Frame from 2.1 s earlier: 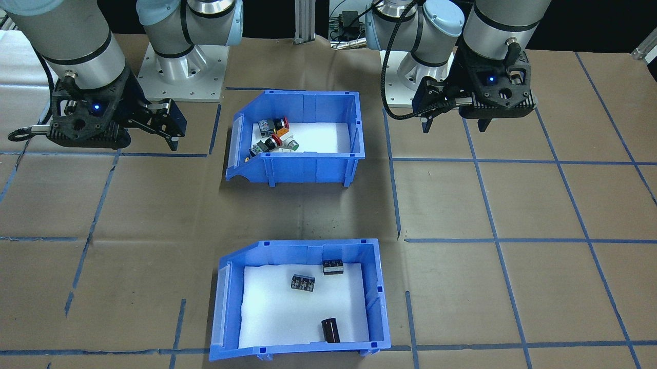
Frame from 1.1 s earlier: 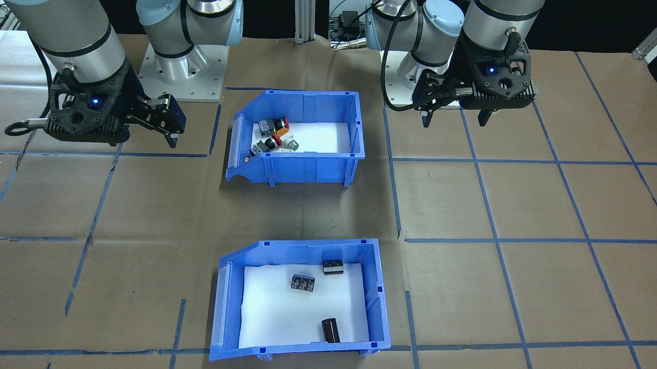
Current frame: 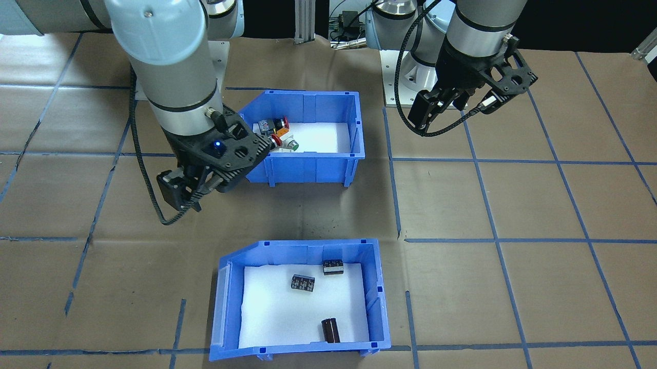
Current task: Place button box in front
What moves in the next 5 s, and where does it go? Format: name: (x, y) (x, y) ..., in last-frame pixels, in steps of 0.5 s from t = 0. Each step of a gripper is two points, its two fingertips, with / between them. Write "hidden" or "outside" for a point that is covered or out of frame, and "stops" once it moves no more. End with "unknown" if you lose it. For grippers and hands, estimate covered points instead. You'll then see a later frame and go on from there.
blue bin with push buttons: (298, 137) (298, 137) (298, 137) (298, 137) (298, 137) (298, 137) (298, 137) (298, 137) (301, 146) (311, 177) (321, 207)
blue bin with black cylinders: (301, 298) (301, 298) (301, 298) (301, 298) (300, 299) (293, 302) (286, 304) (223, 310) (153, 304) (127, 270) (101, 235)
left gripper: (197, 210)/(238, 184) (246, 235)/(271, 212) (294, 261)/(304, 239) (318, 272)/(320, 256) (318, 272)/(319, 261) (313, 271)/(314, 262) (308, 271)/(309, 263) (242, 273)/(244, 265) (167, 265)/(170, 258) (137, 231)/(140, 224) (107, 196)/(110, 190)
right gripper: (422, 133)/(467, 114) (390, 127)/(421, 108) (357, 120)/(375, 101) (334, 115)/(343, 98) (322, 111)/(327, 97) (319, 111)/(322, 100) (316, 112)/(318, 103) (316, 114)/(316, 108) (318, 123)/(318, 118) (325, 147)/(325, 141) (332, 171)/(333, 165)

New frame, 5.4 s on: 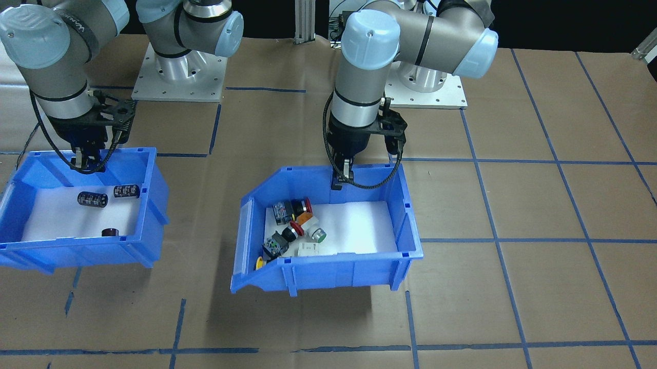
blue bin with push buttons: (328, 230) (311, 259) (294, 286) (293, 289) stops
blue bin with black cylinders: (82, 209) (84, 208) (86, 206) (95, 199) (114, 190) (149, 180) (183, 169) (218, 162) (253, 161) (271, 159) (270, 158)
left gripper: (85, 170)/(88, 165) (88, 169)/(91, 163) (92, 167)/(95, 161) (103, 160)/(105, 155) (125, 153)/(127, 148) (162, 144)/(164, 139) (200, 136)/(201, 130) (236, 130)/(237, 125) (270, 130)/(271, 125) (287, 131)/(288, 125) (285, 132)/(287, 123)
right gripper: (337, 189)/(338, 182) (324, 221)/(325, 214) (313, 250)/(314, 244) (313, 254)/(314, 247) (325, 241)/(333, 232) (354, 205)/(378, 191) (383, 169)/(423, 150) (405, 142)/(456, 127) (415, 131)/(469, 130) (421, 125)/(476, 132) (422, 126)/(476, 132)

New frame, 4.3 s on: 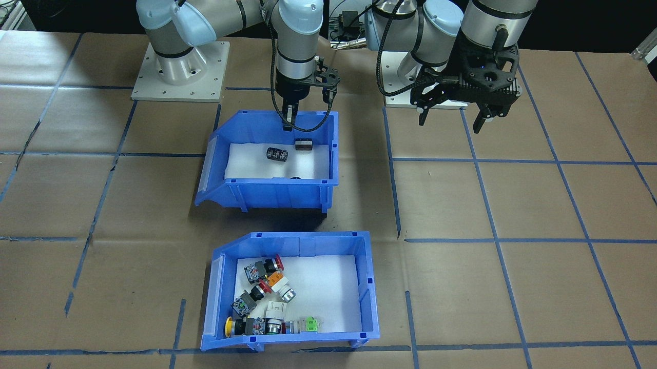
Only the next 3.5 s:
left gripper: (287, 130)/(288, 125) (286, 131)/(287, 124) (282, 132)/(286, 123) (254, 131)/(274, 117) (226, 131)/(262, 111) (189, 127)/(235, 112) (145, 123)/(197, 117) (119, 120)/(174, 120)
right gripper: (421, 125)/(476, 132) (421, 126)/(476, 132) (422, 126)/(477, 132) (429, 126)/(485, 131) (436, 126)/(493, 131) (440, 123)/(496, 127) (442, 117)/(497, 121) (442, 114)/(498, 118)

